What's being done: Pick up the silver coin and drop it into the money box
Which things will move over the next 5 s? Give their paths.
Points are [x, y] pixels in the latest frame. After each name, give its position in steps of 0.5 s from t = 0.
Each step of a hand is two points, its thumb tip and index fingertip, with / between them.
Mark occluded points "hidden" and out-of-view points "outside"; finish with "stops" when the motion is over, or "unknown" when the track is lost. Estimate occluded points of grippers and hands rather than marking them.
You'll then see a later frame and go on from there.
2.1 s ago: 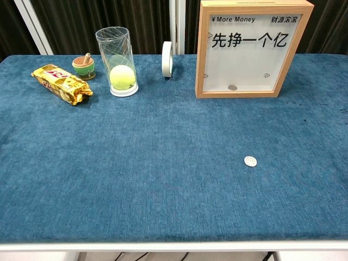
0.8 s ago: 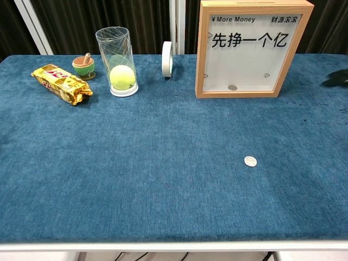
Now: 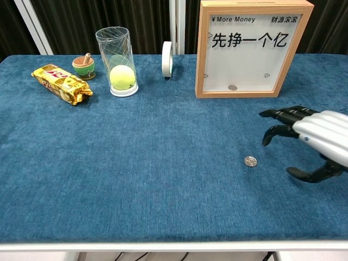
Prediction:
silver coin: [251, 162] [251, 162] [251, 162] [251, 161] [252, 161] [257, 164] [261, 165] [260, 164] [261, 161] [269, 132] [294, 46]
black and white robot hand: [289, 170]/[265, 144] [269, 171]/[252, 151] [265, 172]/[251, 155] [261, 171]/[248, 156] [259, 169]/[249, 159] [258, 167]/[253, 160] [260, 167]/[253, 158] [260, 166]/[257, 161] [262, 163]/[260, 159] [271, 135]/[269, 130] [298, 49]/[293, 41]

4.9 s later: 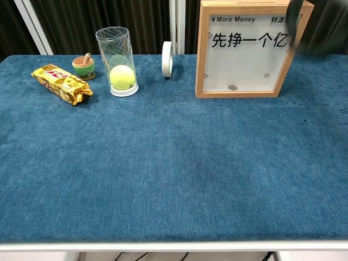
silver coin: [294, 46] hidden hidden hidden hidden hidden [259, 0] [258, 1] [256, 18] [253, 87] [254, 88]
black and white robot hand: [298, 49]/[293, 41] outside outside outside outside [266, 0]/[264, 0] [263, 1]/[260, 0] [262, 1]/[258, 0] [262, 1]/[258, 0] outside outside

